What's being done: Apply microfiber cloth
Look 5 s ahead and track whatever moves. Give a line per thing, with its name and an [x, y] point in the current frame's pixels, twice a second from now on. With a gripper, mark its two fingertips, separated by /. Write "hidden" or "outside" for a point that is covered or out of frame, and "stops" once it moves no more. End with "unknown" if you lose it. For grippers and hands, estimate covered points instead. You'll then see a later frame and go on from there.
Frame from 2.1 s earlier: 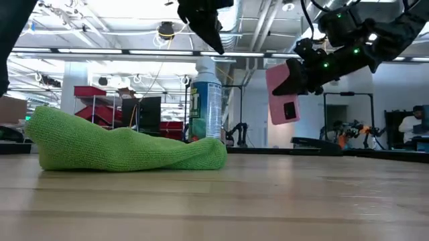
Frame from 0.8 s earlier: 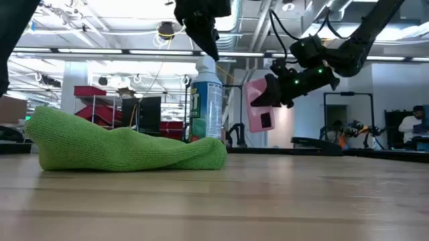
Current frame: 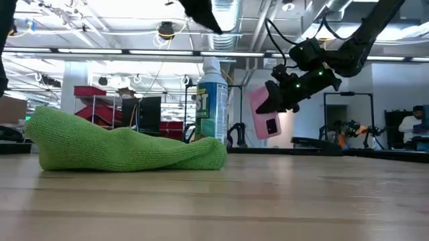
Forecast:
pink phone: [265, 112] [279, 112] [304, 89] [320, 84] [325, 96] [328, 94] stops
green microfiber cloth: [124, 147] [124, 147] [124, 147] [124, 147] [124, 147] [124, 147] [120, 148] [117, 150] [125, 153] [182, 155] [234, 155]
left gripper: [220, 34]/[222, 33] outside [168, 39]/[167, 35] [141, 62]/[139, 59] [136, 60]/[135, 55] [141, 68]/[128, 46] [108, 99]/[103, 85] [74, 130]/[77, 125] [61, 153]/[73, 143] [115, 158]/[123, 148] [180, 160]/[186, 152]
right gripper: [256, 112]/[258, 109] [270, 111]/[271, 108] [290, 88]/[292, 86] [302, 83]/[304, 80] [305, 94]/[306, 92] [307, 92]/[308, 89] stops

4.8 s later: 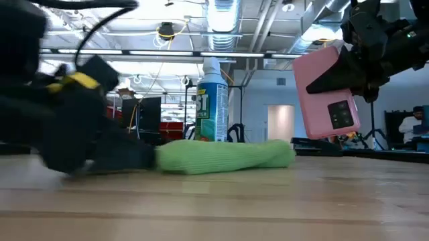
pink phone: [326, 92] [329, 91] [321, 82] [294, 55] [299, 52] hidden hidden [292, 67] [288, 57] hidden hidden
green microfiber cloth: [225, 156] [249, 153] [255, 102] [258, 79] [283, 73] [285, 70] [290, 91] [284, 73] [282, 80] [295, 90] [288, 80]
left gripper: [164, 162]/[172, 150] [204, 158]/[206, 154] [229, 51]/[230, 47] [242, 25]/[242, 21] [265, 23]/[265, 19] [271, 26]/[271, 22] [280, 42]/[280, 37] [277, 27]/[277, 23] [278, 32]/[278, 28] [280, 40]/[280, 36] [272, 38]/[272, 34]
right gripper: [306, 90]/[308, 88] [309, 88]/[310, 86] [303, 80]/[304, 77] [280, 52]/[282, 49] [284, 51]/[286, 49] [280, 61]/[282, 58] [278, 59]/[280, 56] [278, 64]/[280, 61] [274, 53]/[276, 50] [277, 51]/[279, 48] [280, 70]/[282, 68]

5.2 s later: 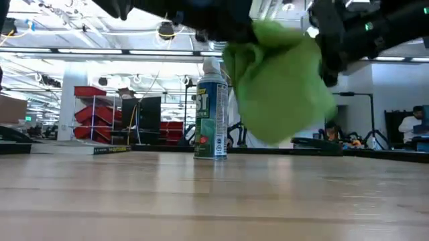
pink phone: hidden [288, 42] [299, 98] [297, 61] [301, 39] [308, 42] [308, 44] [308, 44] [309, 45] [307, 61] [303, 87]
green microfiber cloth: [280, 80] [293, 110] [280, 56] [291, 89] [287, 107] [223, 105] [146, 116] [138, 132] [137, 135] stops
left gripper: [268, 42]/[268, 37] [284, 60]/[284, 56] [272, 13]/[272, 9] [285, 39]/[285, 35] [265, 52]/[265, 48] [192, 52]/[192, 48] [140, 76]/[140, 72] [140, 94]/[141, 90] [149, 73]/[155, 68] [152, 73]/[159, 64] [153, 86]/[157, 72]
right gripper: [279, 80]/[281, 77] [275, 37]/[277, 34] [283, 94]/[285, 92] [282, 60]/[284, 57] [286, 39]/[288, 36] [292, 40]/[294, 37] [292, 42]/[294, 39] [292, 43]/[294, 40] [292, 44]/[294, 42] [291, 63]/[293, 61] [288, 94]/[290, 91]

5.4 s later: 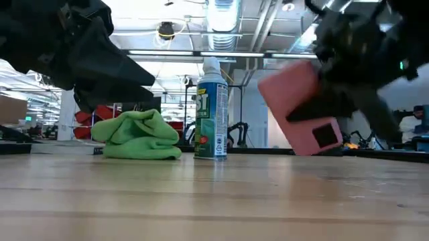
pink phone: [300, 108] [314, 128] [328, 147] [339, 162] stops
left gripper: [153, 96]/[155, 79] [153, 97]/[155, 80] [153, 97]/[155, 81] [152, 89]/[154, 75] [148, 48]/[148, 40] [127, 14]/[126, 11] [93, 2]/[92, 1] [84, 19]/[82, 15] [91, 47]/[90, 43] [113, 68]/[112, 65] [126, 71]/[125, 68]
right gripper: [286, 119]/[288, 116] [310, 131]/[307, 125] [334, 142]/[327, 134] [349, 140]/[340, 131] [332, 85]/[329, 80] [329, 39]/[329, 36] [352, 31]/[352, 28] [372, 52]/[373, 48] [365, 64]/[366, 61] [339, 80]/[340, 77] [326, 88]/[327, 85]

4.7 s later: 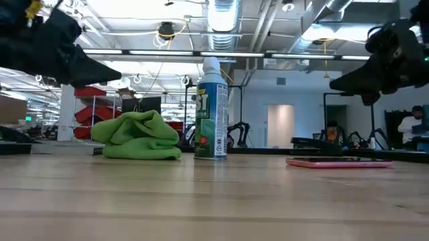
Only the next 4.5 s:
left gripper: [122, 76]/[121, 74] [127, 65]/[127, 62] [123, 60]/[122, 57] [119, 61]/[118, 59] stops
right gripper: [329, 86]/[330, 83] [325, 86]/[326, 84] [324, 86]/[325, 83] [328, 83]/[329, 81] [335, 77]/[336, 74] [335, 74]/[336, 71] stops

